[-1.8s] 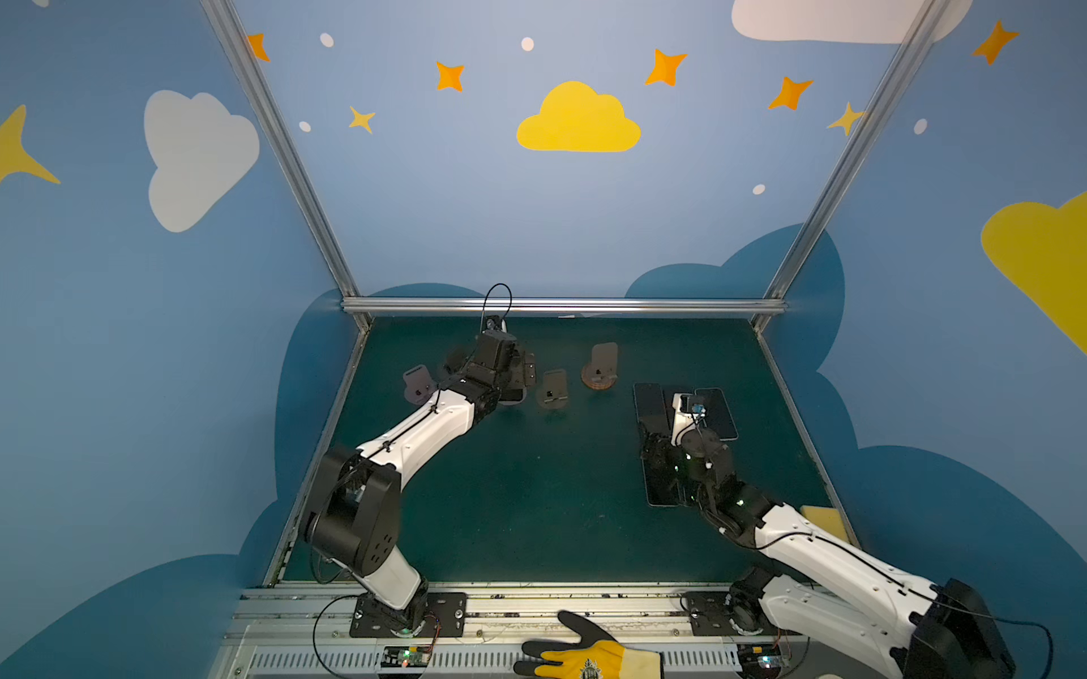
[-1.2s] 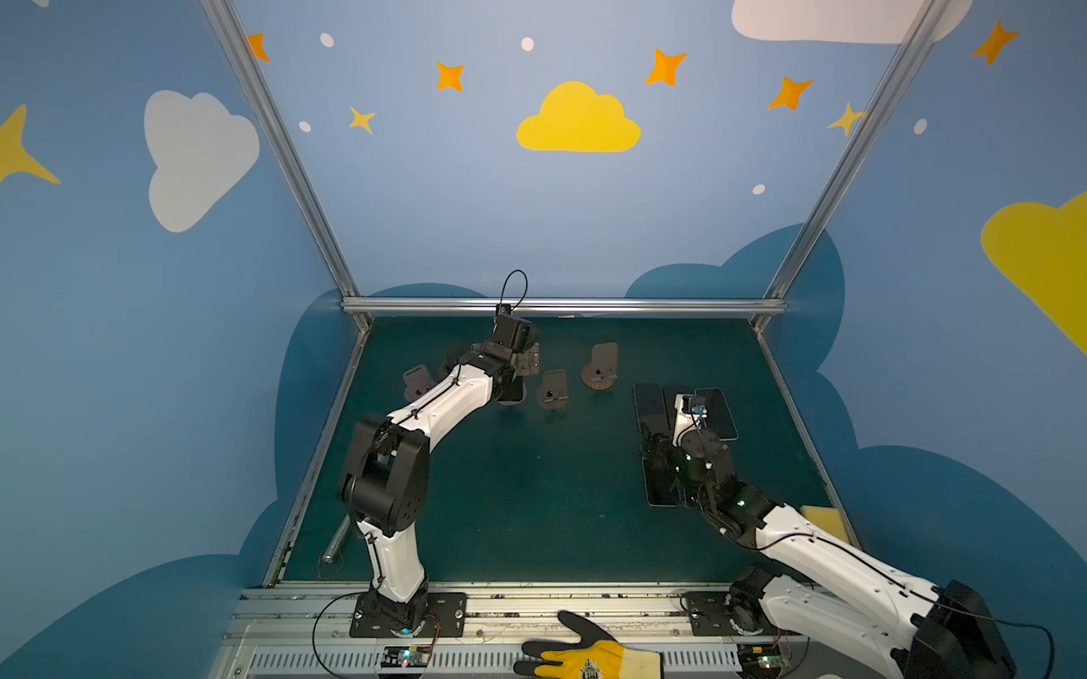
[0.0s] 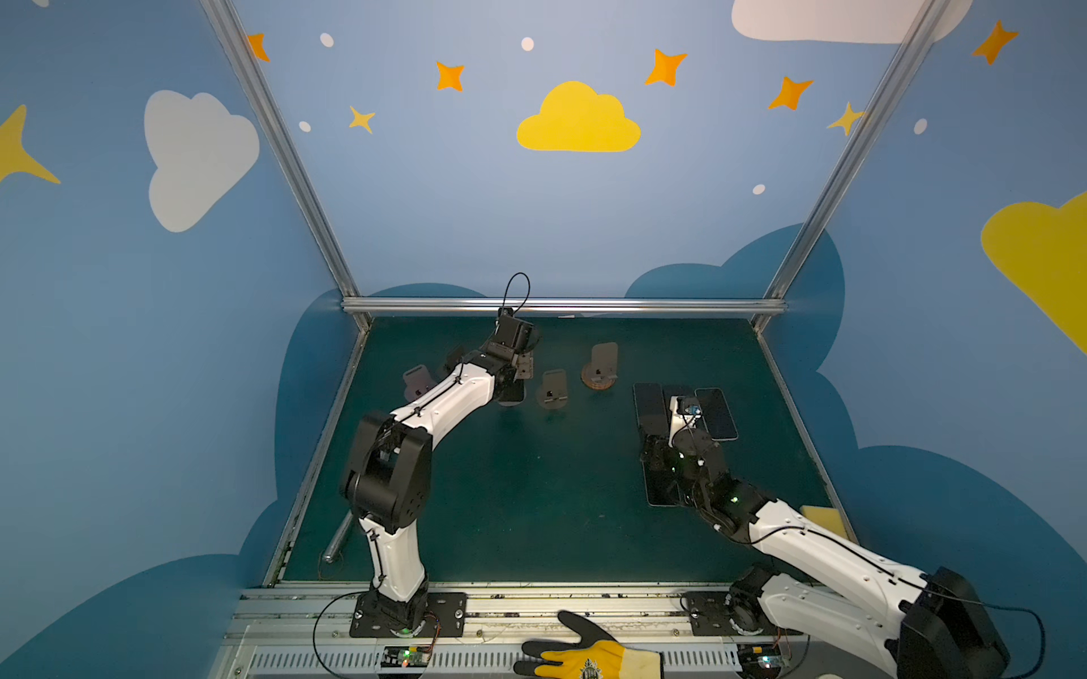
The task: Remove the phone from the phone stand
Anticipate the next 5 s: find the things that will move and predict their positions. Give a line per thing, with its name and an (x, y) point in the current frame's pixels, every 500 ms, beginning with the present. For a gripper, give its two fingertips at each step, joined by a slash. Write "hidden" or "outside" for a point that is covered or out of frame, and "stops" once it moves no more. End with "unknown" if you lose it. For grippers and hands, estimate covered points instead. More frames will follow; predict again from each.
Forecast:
black smartphone: (511, 389) (529, 396) (561, 429) (595, 470) (613, 482) (621, 480) stops
left gripper: (499, 382)/(527, 382) (516, 390)/(546, 392) (547, 424)/(579, 427) (579, 464)/(613, 467) (596, 474)/(632, 477) (604, 473)/(640, 475) (606, 471)/(640, 473) stops
right gripper: (640, 431)/(691, 424) (651, 430)/(706, 428) (661, 430)/(717, 435) (666, 431)/(722, 441) (668, 431)/(723, 441) stops

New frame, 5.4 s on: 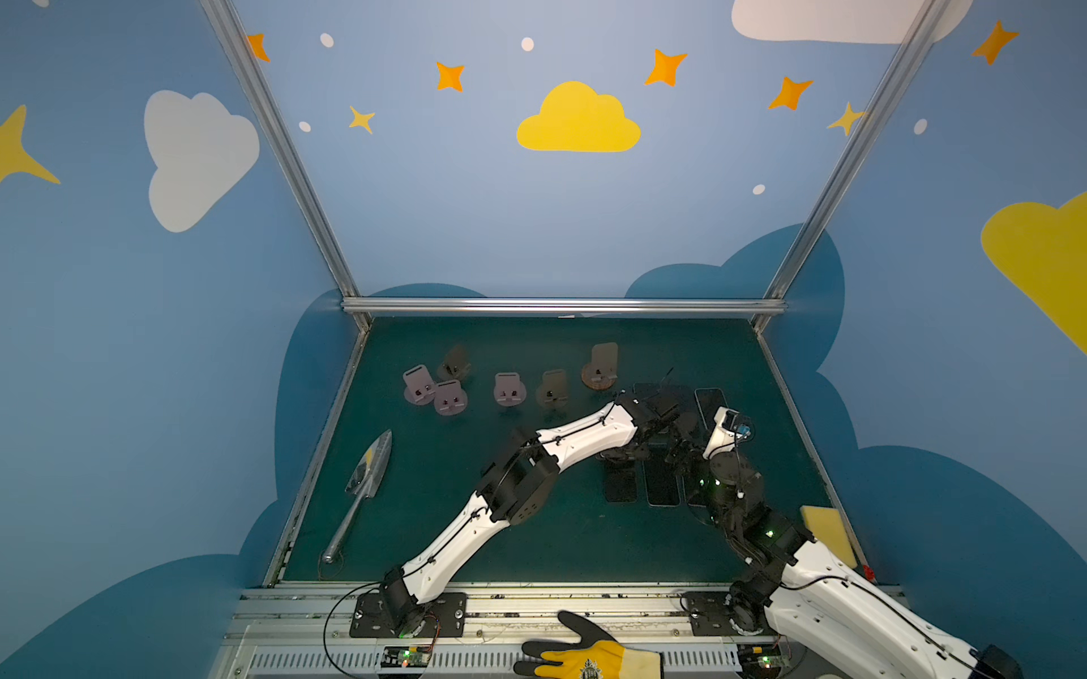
left gripper: (601, 467)/(637, 467) (601, 465)/(639, 465) (603, 449)/(639, 451) (606, 424)/(639, 431) (479, 413)/(535, 423) (429, 430)/(501, 431) (386, 424)/(453, 421) (397, 424)/(457, 424) stops
right gripper: (673, 429)/(729, 441) (671, 429)/(727, 441) (670, 430)/(726, 441) (669, 431)/(724, 441) (668, 431)/(722, 441) (666, 436)/(720, 441) (664, 438)/(718, 441) (667, 434)/(722, 441) (662, 433)/(718, 435) (700, 429)/(756, 435) (686, 428)/(741, 429)

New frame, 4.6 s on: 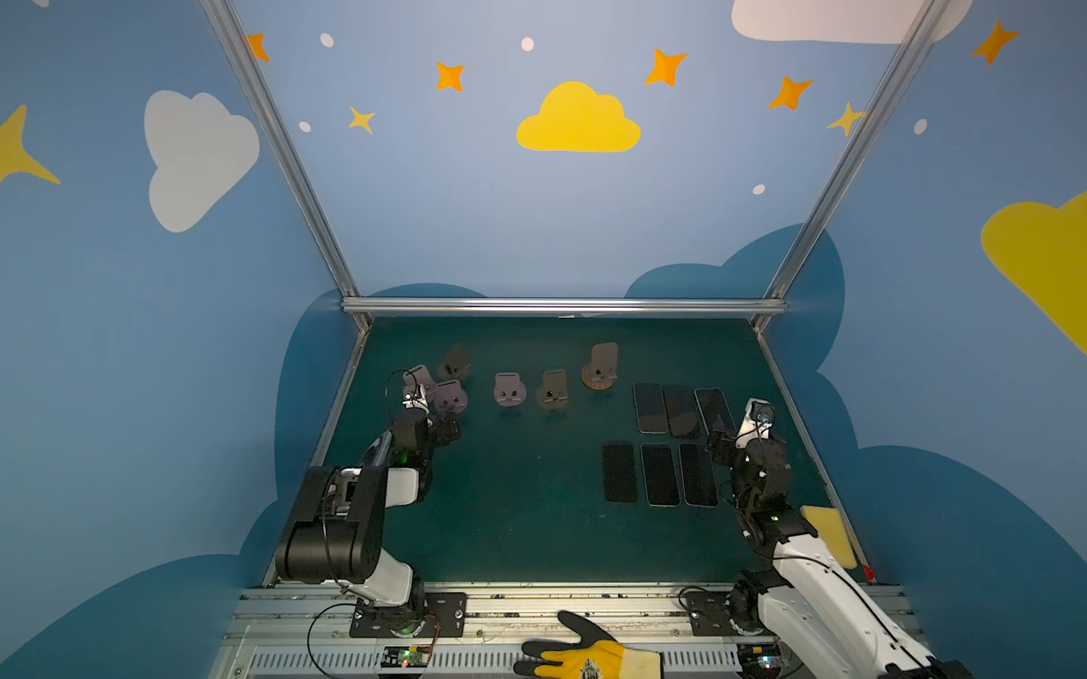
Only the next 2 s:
right gripper: (710, 428)/(766, 435) (680, 427)/(735, 427) (690, 412)/(747, 412) stops

